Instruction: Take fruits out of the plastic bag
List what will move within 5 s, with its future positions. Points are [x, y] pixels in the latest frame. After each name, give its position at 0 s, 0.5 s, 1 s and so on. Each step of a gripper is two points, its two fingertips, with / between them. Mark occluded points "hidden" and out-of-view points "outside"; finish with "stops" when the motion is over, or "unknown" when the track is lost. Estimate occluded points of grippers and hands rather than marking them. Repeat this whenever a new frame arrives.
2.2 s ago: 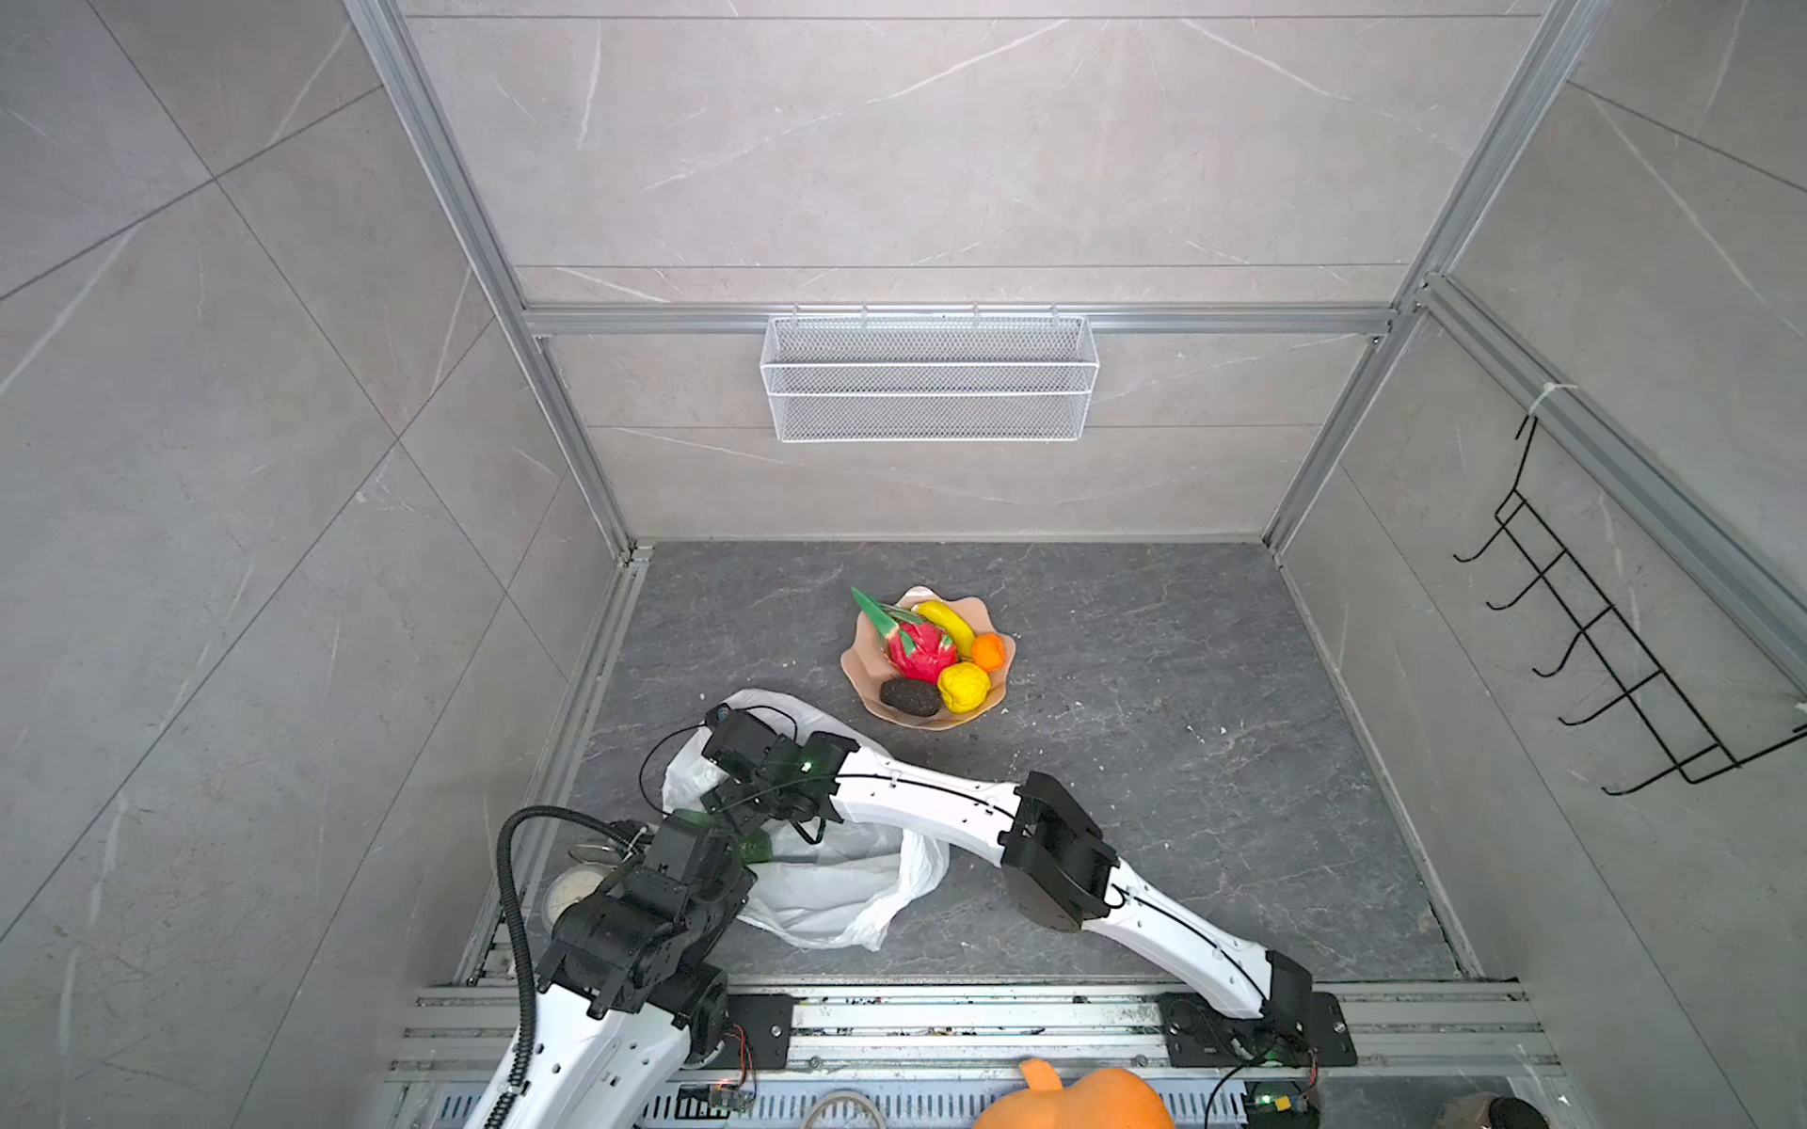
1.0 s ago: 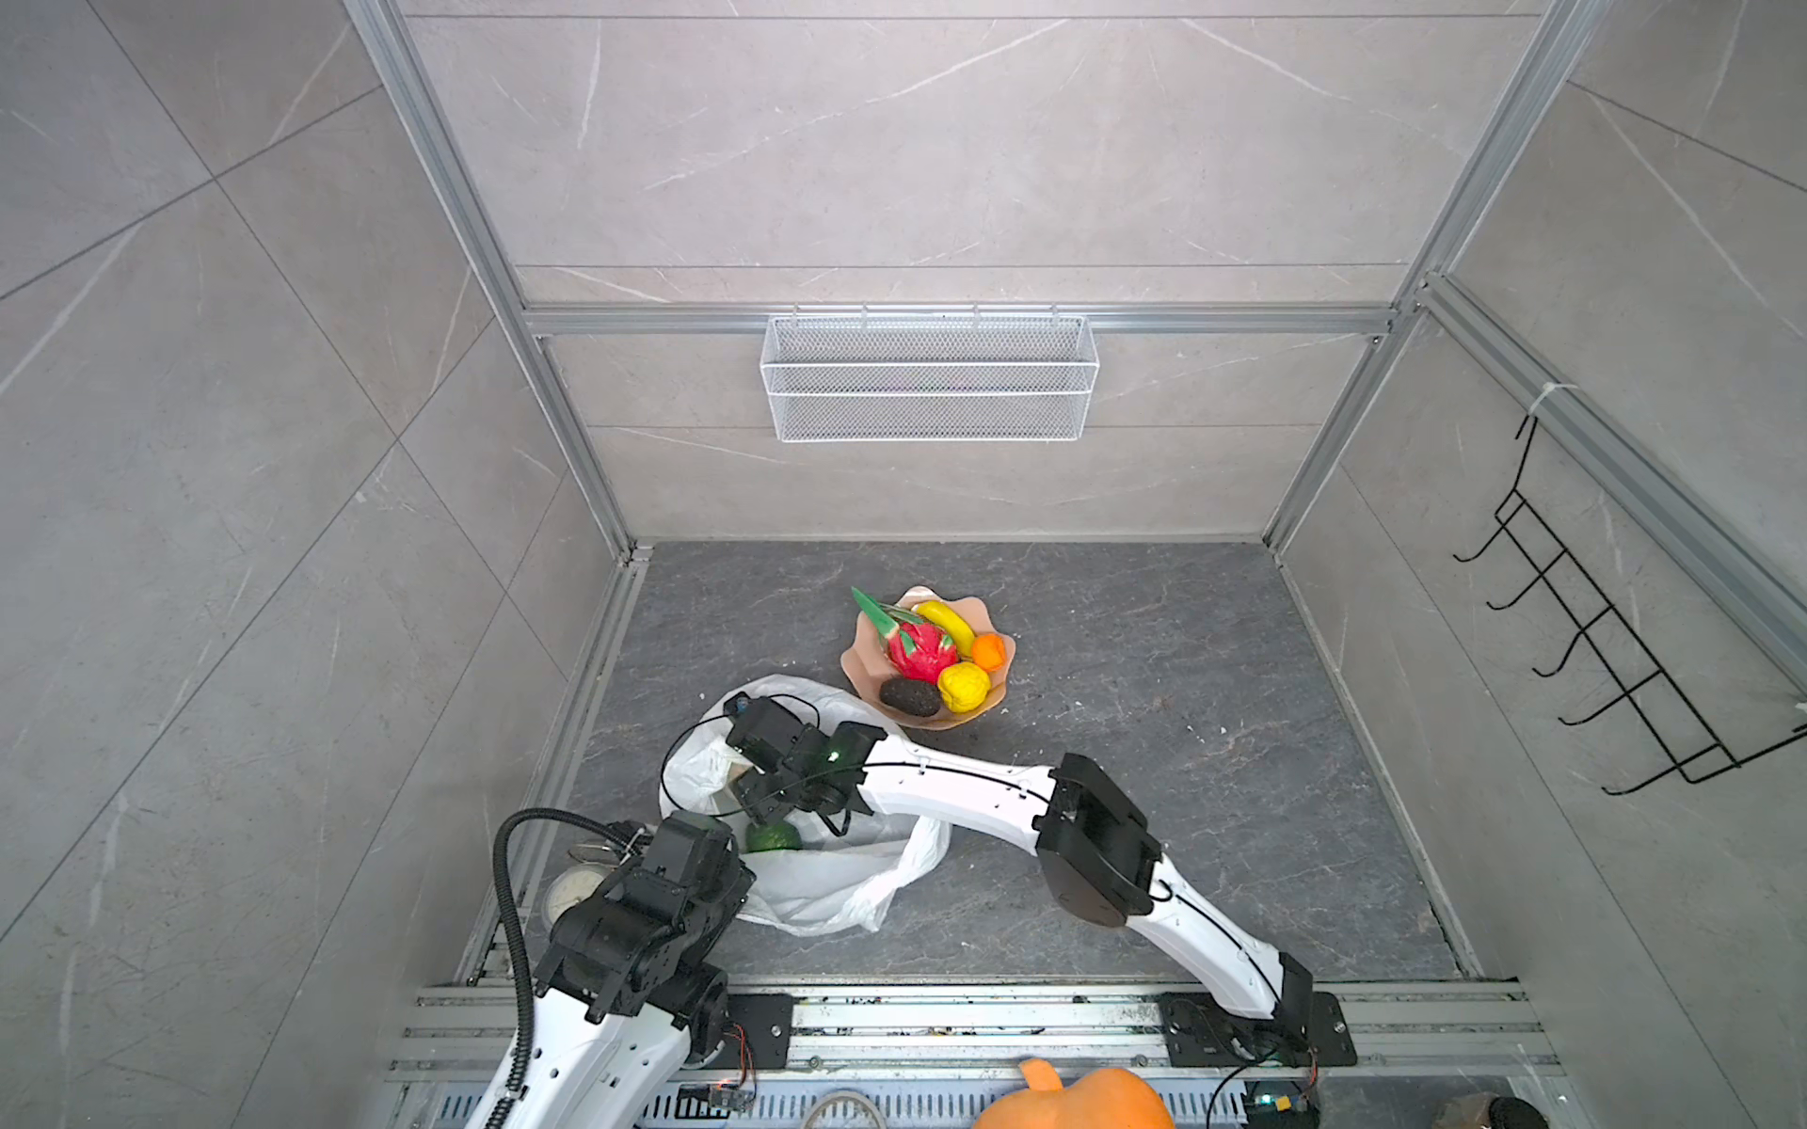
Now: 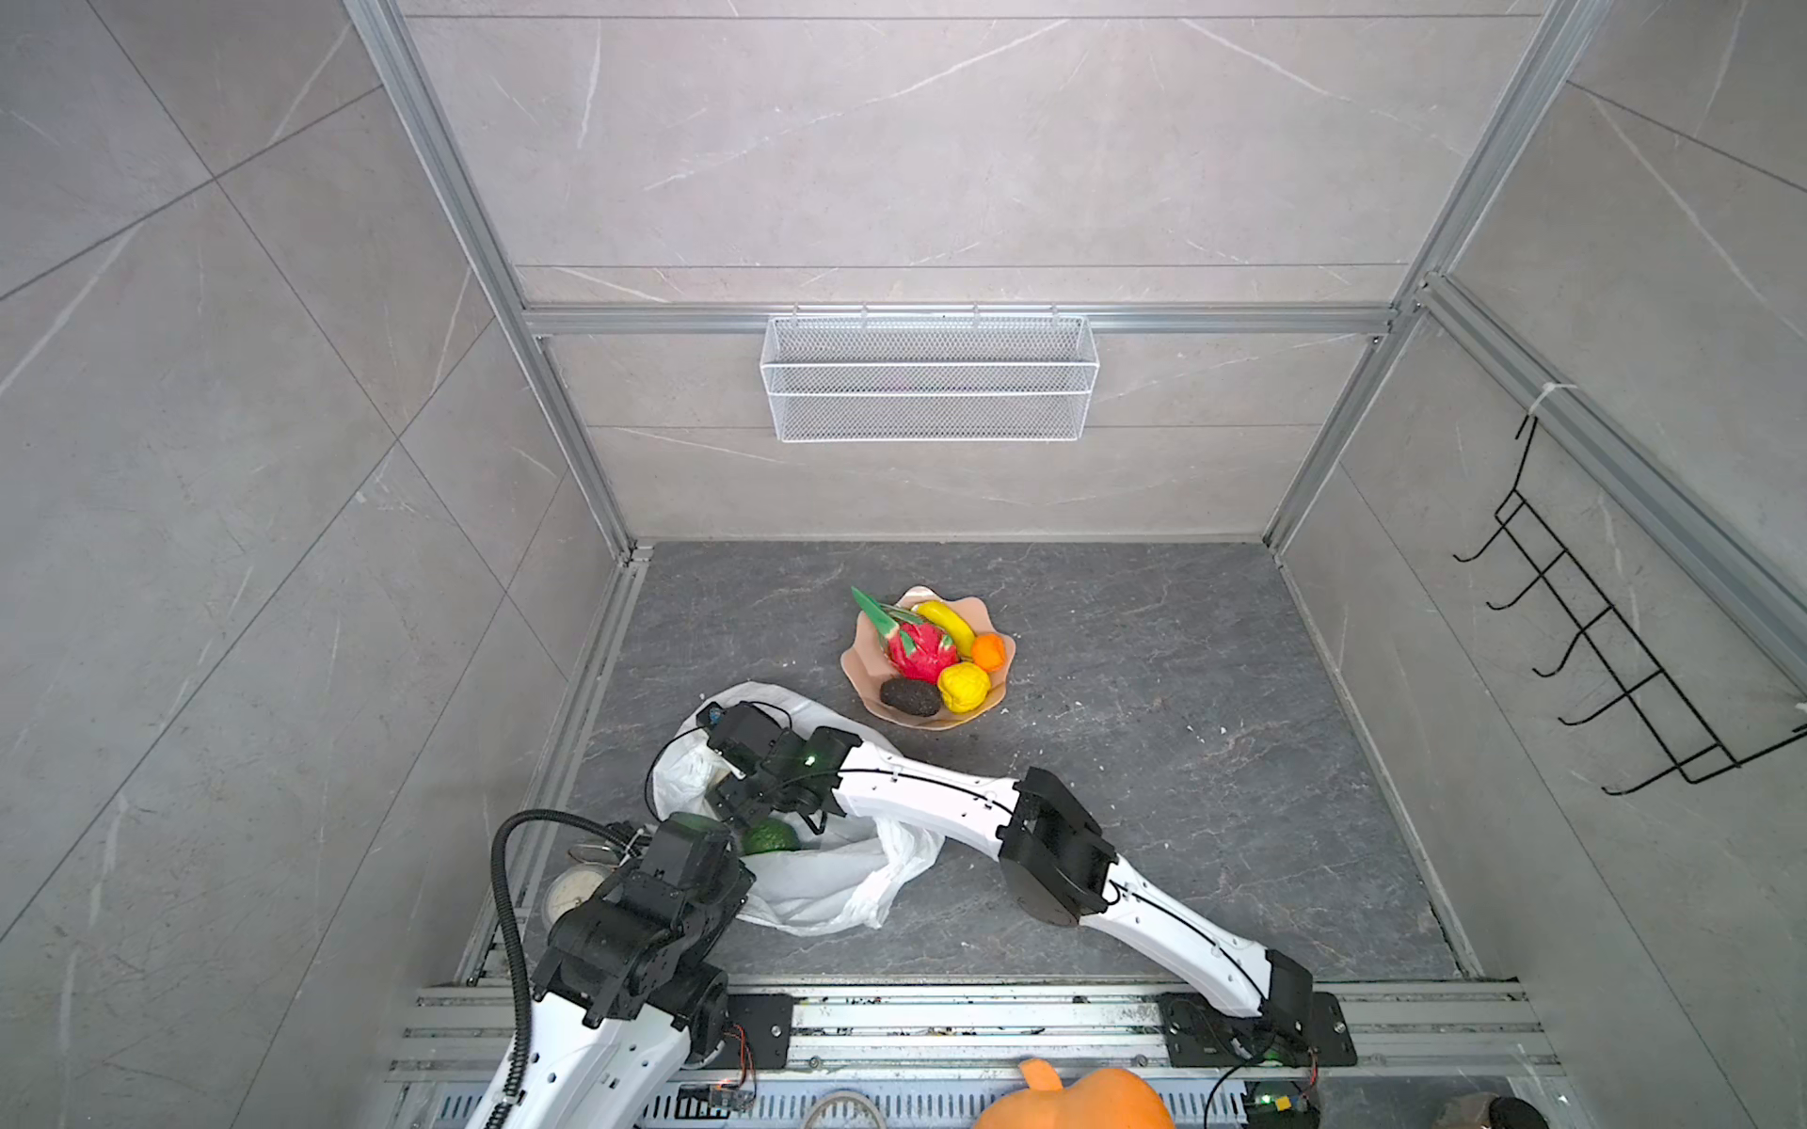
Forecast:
white plastic bag: [799, 810] [800, 810] [802, 810] [796, 807] [805, 804] [833, 810] [814, 818] [762, 844] stops
beige round fruit: [720, 779] [726, 778] [745, 782] [799, 790] [819, 734] [793, 734] [854, 649] [896, 620] [864, 653] stops
dark green smooth fruit: [771, 833] [773, 834] [776, 835] [779, 838] [782, 838] hidden [747, 845] [701, 854] stops
light green bumpy fruit: hidden hidden hidden hidden [779, 751] hidden [759, 745] [683, 776] stops
robot's left gripper: [739, 878]/[740, 877] [739, 878]/[740, 878] [739, 878]/[740, 877] [739, 879]/[740, 879] [731, 867]/[731, 866] [744, 833]/[745, 833] [672, 827]/[672, 826] [628, 828]/[628, 827] [641, 831]/[641, 830] stops
robot's right gripper: [719, 803]/[760, 762] [721, 796]/[750, 765] [746, 801]/[776, 767] [789, 815]/[819, 778] [794, 761]/[828, 724] [770, 757]/[804, 726] [830, 670]/[867, 647] [878, 636]/[915, 621] [845, 655]/[879, 641] [846, 665]/[879, 651] [846, 670]/[894, 649]

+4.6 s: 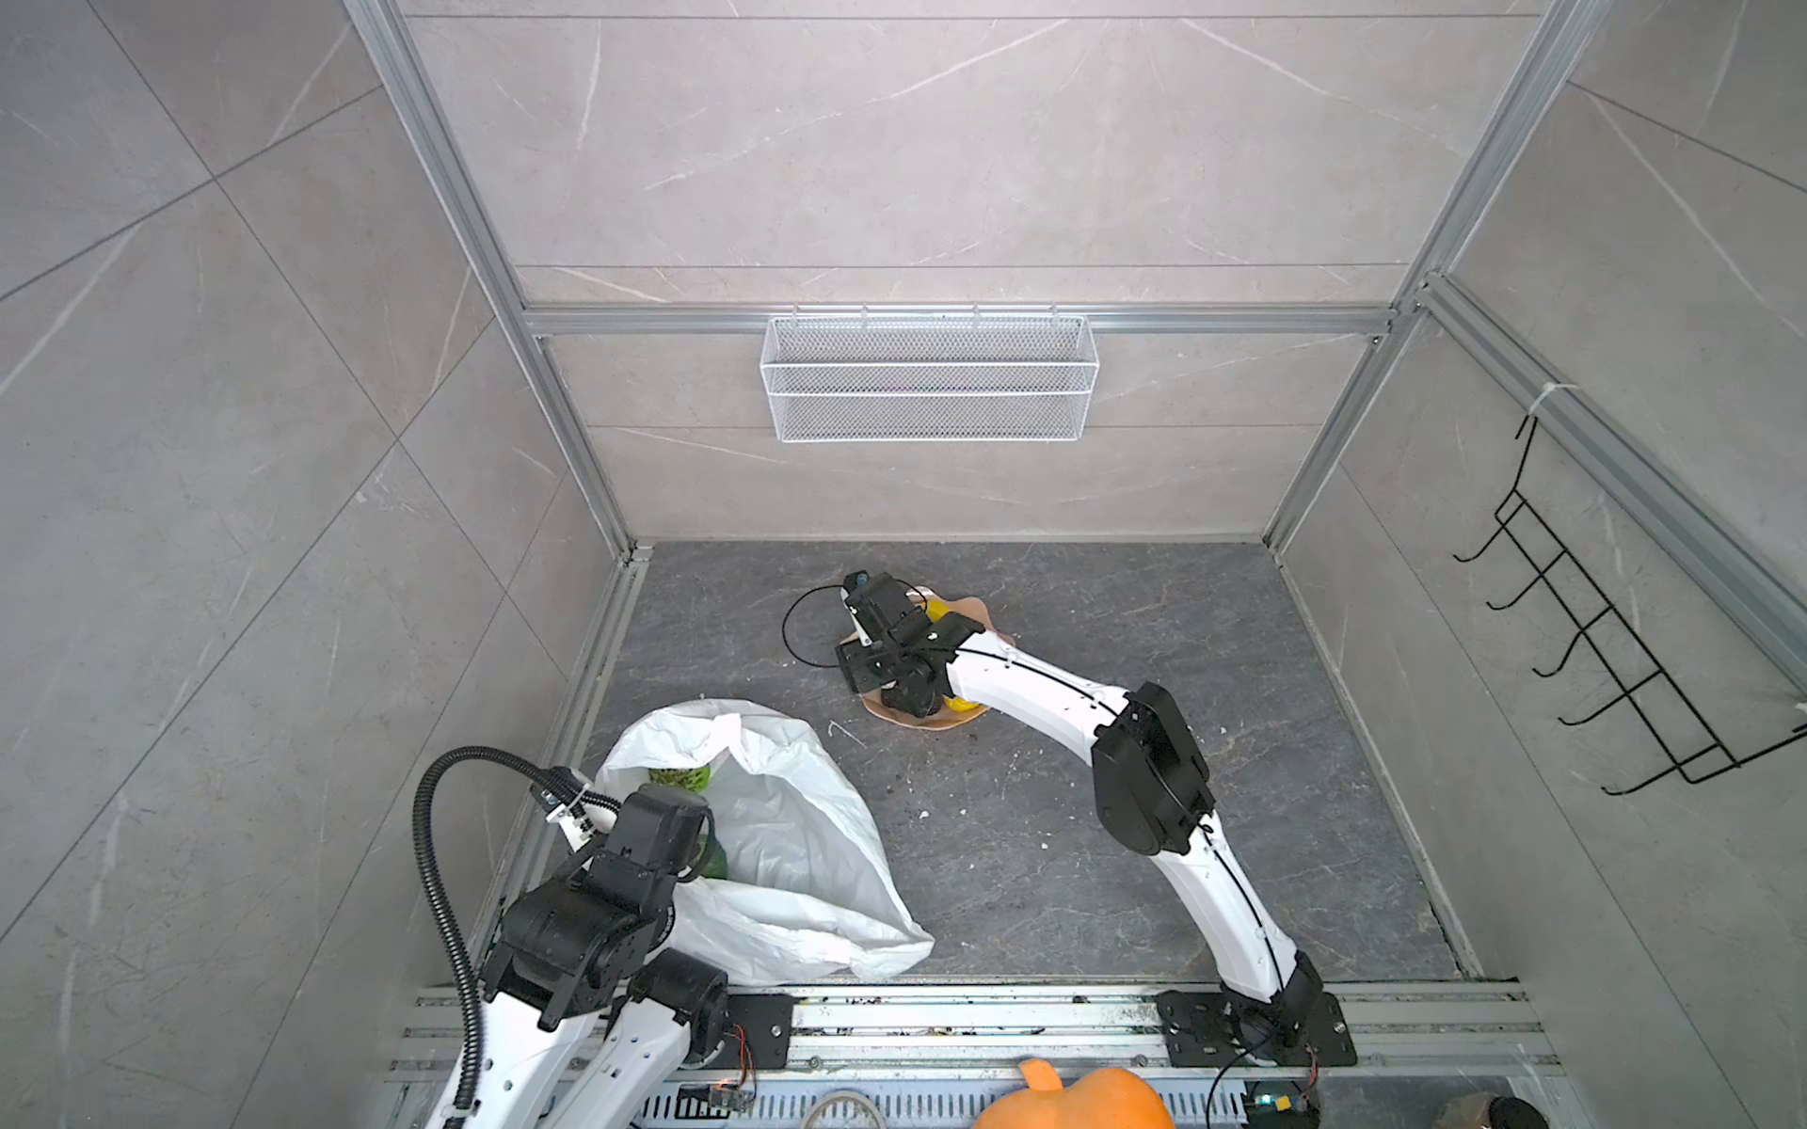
white plastic bag: [762, 847] [765, 847] [776, 853] [800, 850] [795, 838] [805, 829] [829, 835] stops
dark green smooth fruit: [706, 858] [706, 858] [724, 858] [744, 853] [755, 841] [771, 838] [796, 835] hidden hidden hidden [813, 785]
robot's left gripper: [642, 829]/[642, 828] [647, 826]/[647, 826] [696, 842]/[696, 842] [730, 855]/[730, 855] [742, 874]/[742, 874] [741, 892]/[741, 891] [756, 910]/[756, 910] [748, 901]/[749, 901] stops
robot's right gripper: [844, 665]/[880, 650] [851, 673]/[899, 651] [822, 785]/[861, 750] [796, 869]/[825, 840] [785, 807]/[816, 784] [886, 751]/[920, 735] [817, 837]/[852, 801] [765, 857]/[810, 813] [757, 856]/[811, 814] [778, 849]/[813, 824] [789, 801]/[822, 779]

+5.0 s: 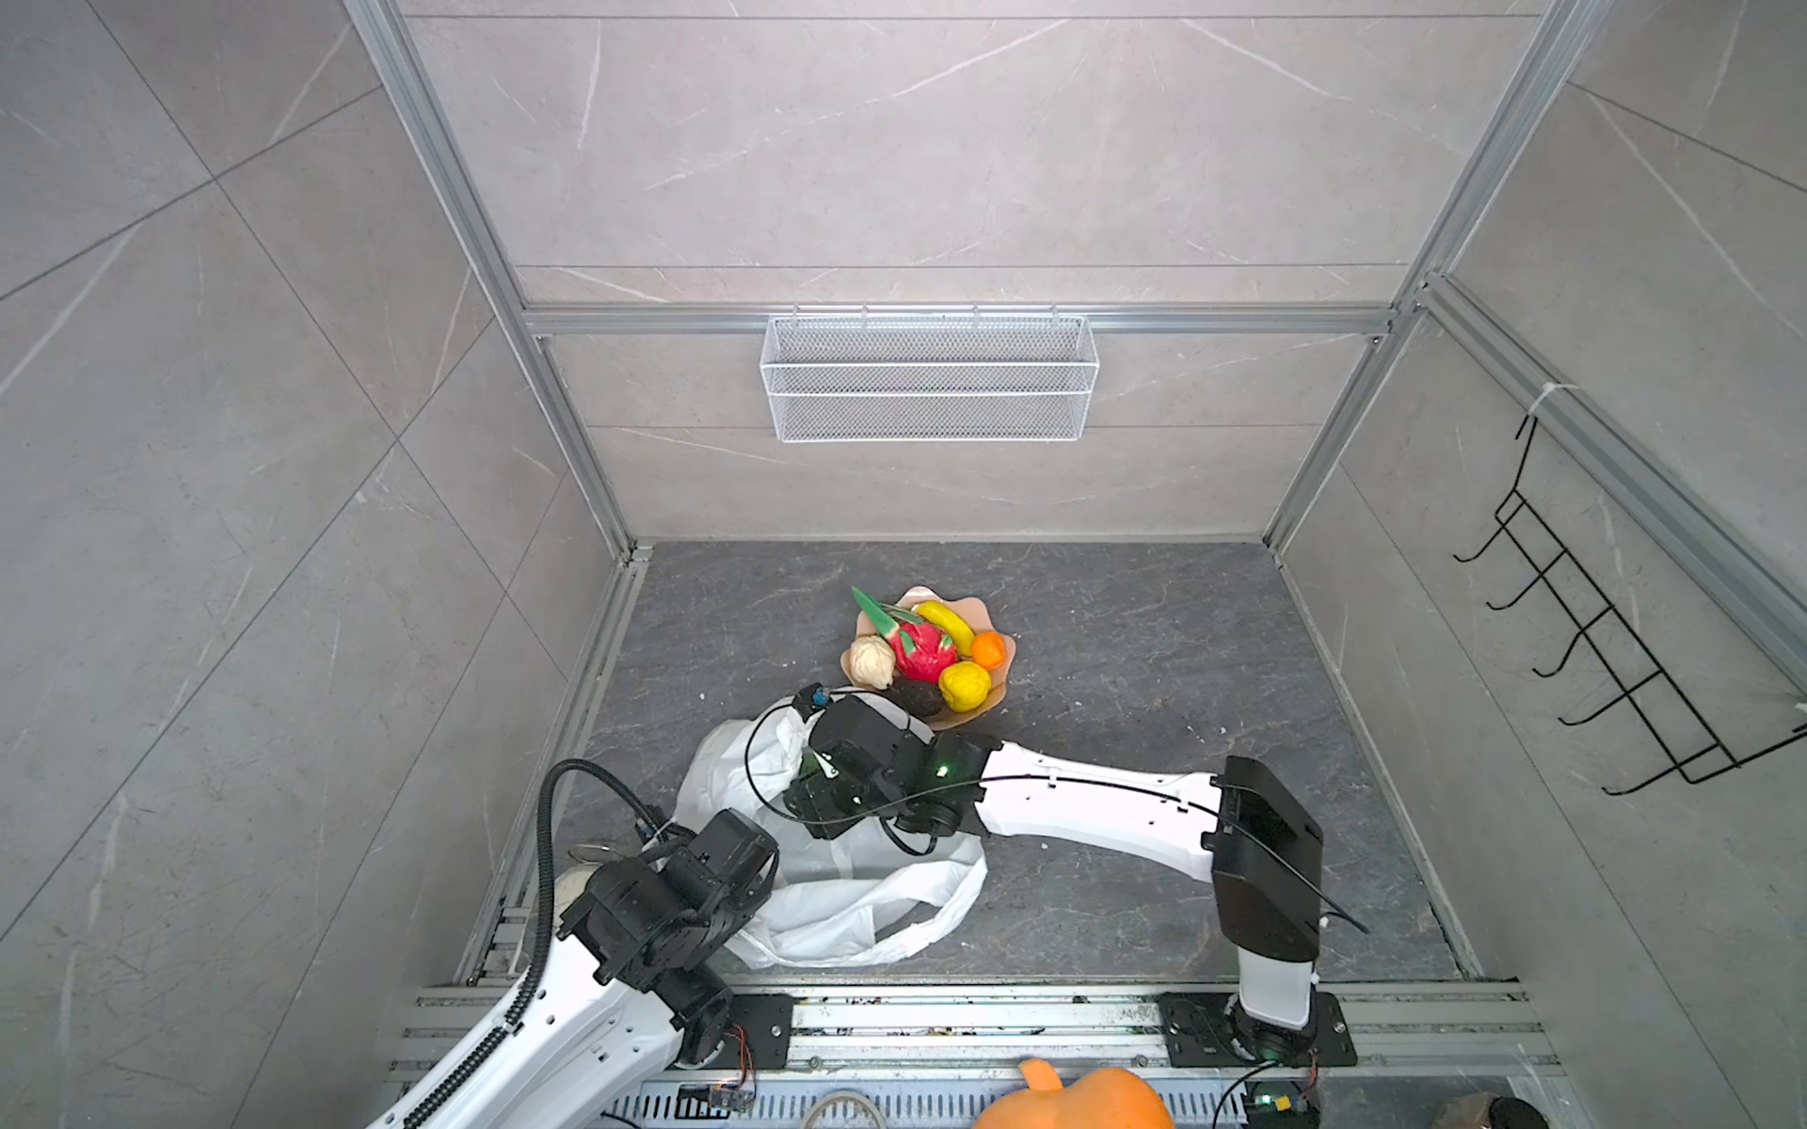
dark green smooth fruit: [813, 785] [867, 785] [923, 697] [956, 608] stops
robot's left gripper: [742, 894]/[742, 894] [744, 886]/[744, 886] [746, 883]/[747, 882] [746, 883]/[746, 882] [744, 884]/[744, 884] [742, 885]/[742, 885] [735, 881]/[736, 881] [738, 874]/[738, 874] [753, 866]/[753, 866] [775, 850]/[775, 850] [777, 847]/[778, 847]
robot's right gripper: [789, 801]/[823, 779] [848, 816]/[879, 793] [923, 675]/[957, 660] [938, 608]/[966, 600] [936, 623]/[966, 614] [942, 631]/[991, 616] [922, 685]/[962, 662] [828, 858]/[859, 826] [734, 817]/[773, 791] [685, 789]/[741, 755] [669, 799]/[719, 767]

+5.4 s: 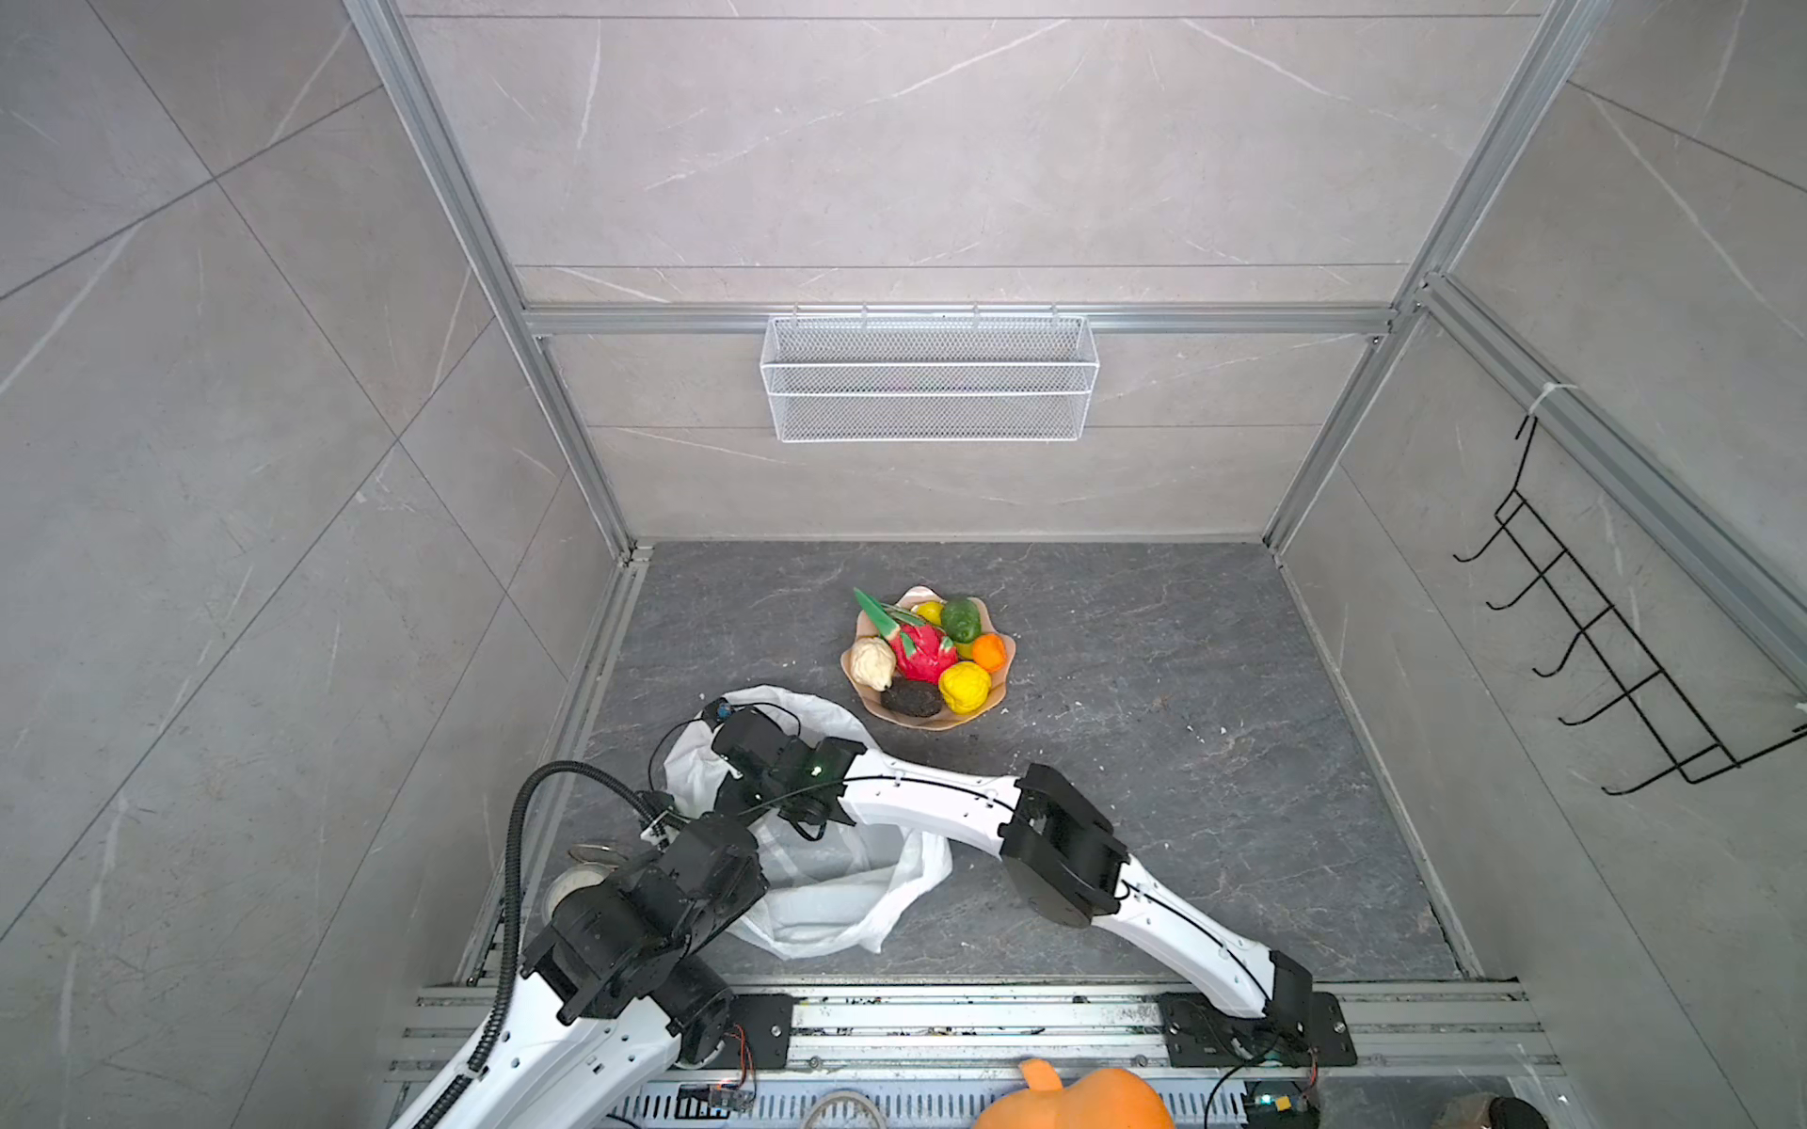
robot's left gripper: [751, 867]/[751, 867] [733, 876]/[734, 876] [748, 861]/[748, 861] [772, 845]/[773, 844] [785, 835]/[785, 835] [739, 871]/[743, 869] [664, 796]/[730, 767] [670, 767]/[741, 760] [671, 744]/[739, 755] [724, 736]/[757, 739] [754, 728]/[754, 728]
robot's right gripper: [708, 798]/[740, 774] [755, 793]/[788, 767] [701, 784]/[748, 749] [676, 794]/[726, 756] [686, 781]/[715, 761] [758, 799]/[786, 779] [786, 813]/[818, 789] stops

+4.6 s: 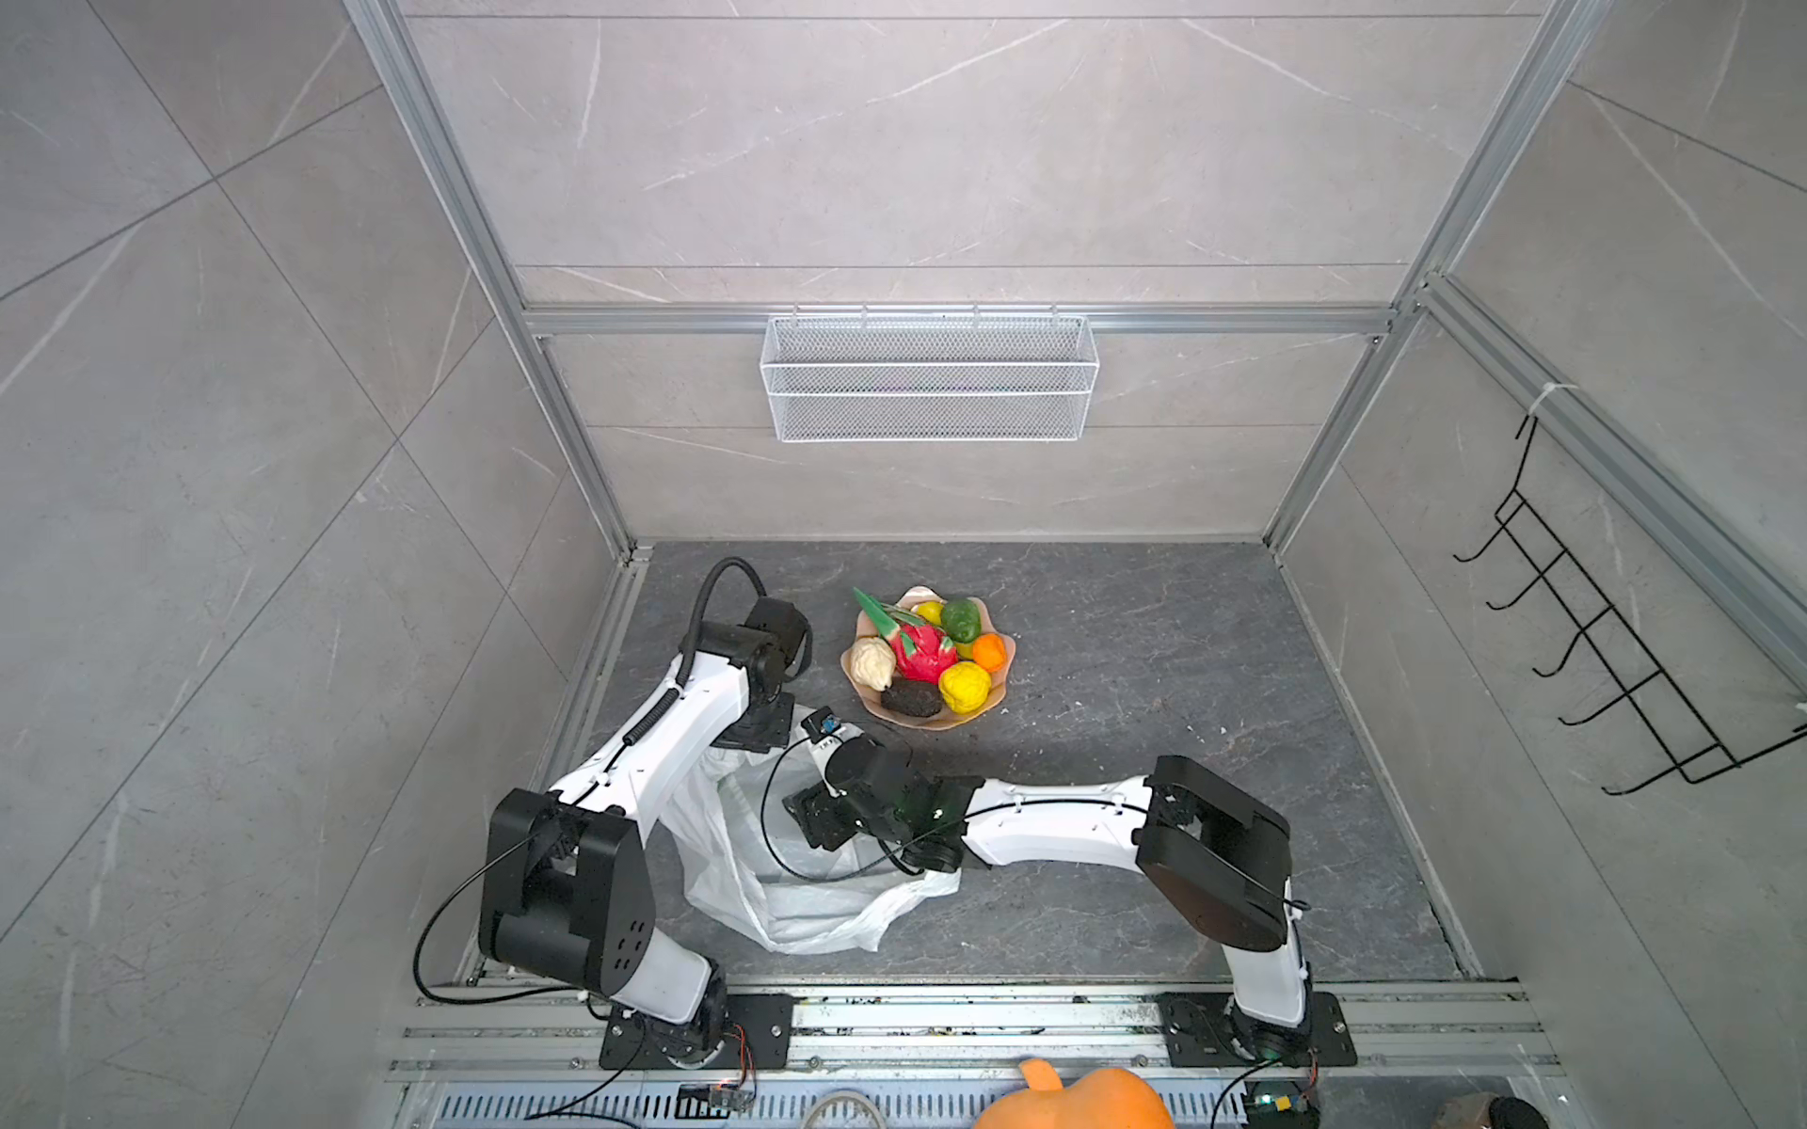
white plastic bag: [796, 827] [801, 835] [805, 843] [814, 846] [836, 834] [844, 825] [867, 819] [906, 822] stops
light green bumpy fruit: hidden hidden hidden hidden hidden hidden [774, 787] [819, 795] [821, 786] [812, 785] hidden
robot's left gripper: [738, 735]/[754, 736] [758, 721]/[758, 721] [769, 722]/[769, 722] [770, 707]/[770, 707] [716, 748]/[780, 736] [708, 786]/[789, 789] [748, 761]/[749, 761] [795, 728]/[795, 728] [787, 779]/[788, 779] stops
robot's right gripper: [785, 804]/[824, 776] [765, 812]/[801, 787] [731, 815]/[763, 797] [793, 797]/[830, 780] [861, 762]/[899, 750] [880, 747]/[918, 737] [842, 780]/[880, 760] [796, 799]/[836, 780] [809, 772]/[864, 756] [763, 791]/[820, 766] [766, 799]/[823, 770]

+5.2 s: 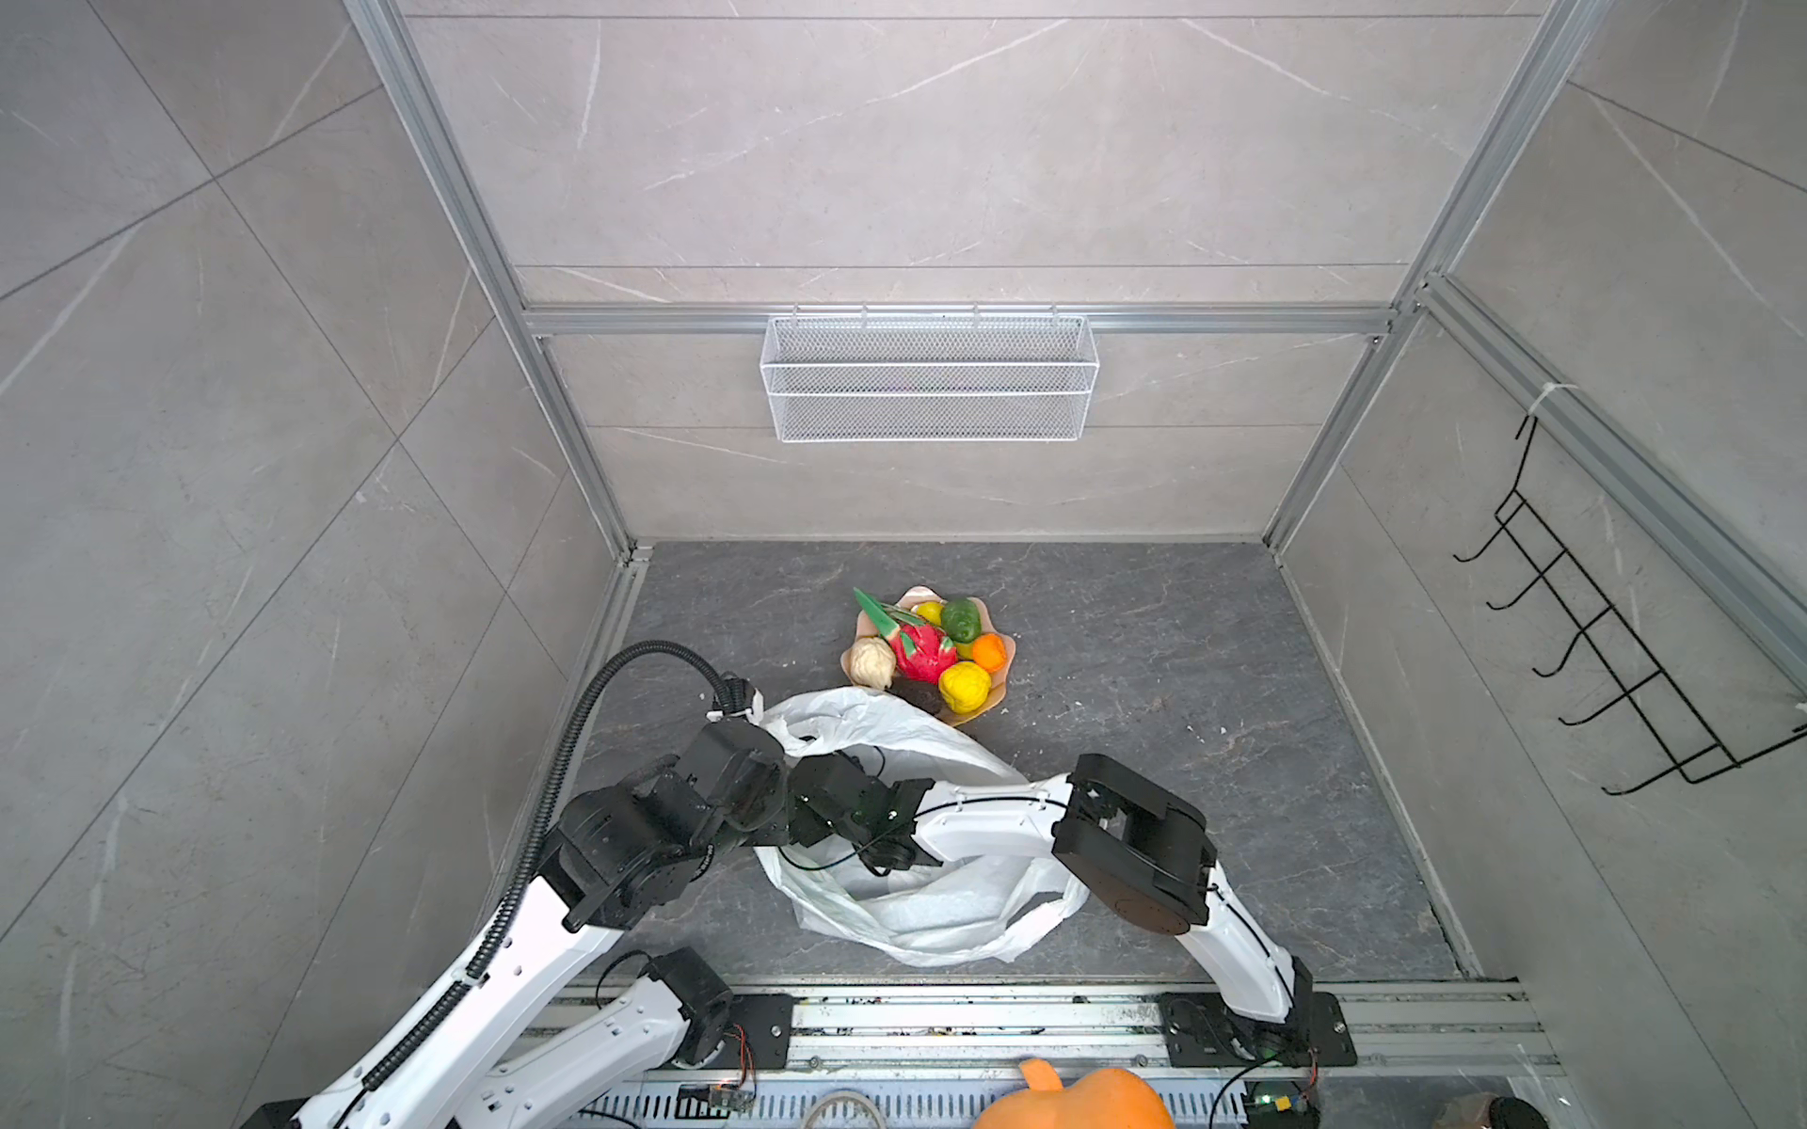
white plastic bag: [912, 833] [886, 820] [860, 806] [844, 797] [870, 804] [859, 800] [822, 788] [785, 776] stops
light green bumpy fruit: hidden hidden hidden [867, 743] [855, 718] [868, 690] [899, 658] [929, 627] [926, 652] hidden hidden
robot's left gripper: [774, 784]/[774, 784] [757, 782]/[758, 782] [722, 764]/[723, 764] [648, 741]/[649, 741] [690, 712]/[691, 712] [627, 729]/[627, 728] [603, 735]/[603, 735] stops
robot's right gripper: [773, 802]/[822, 776] [787, 810]/[828, 786] [815, 785]/[858, 753] [851, 738]/[897, 708] [830, 722]/[873, 696] [861, 654]/[906, 638] [908, 628]/[950, 620] [913, 624]/[955, 617] [910, 651]/[951, 642] stops

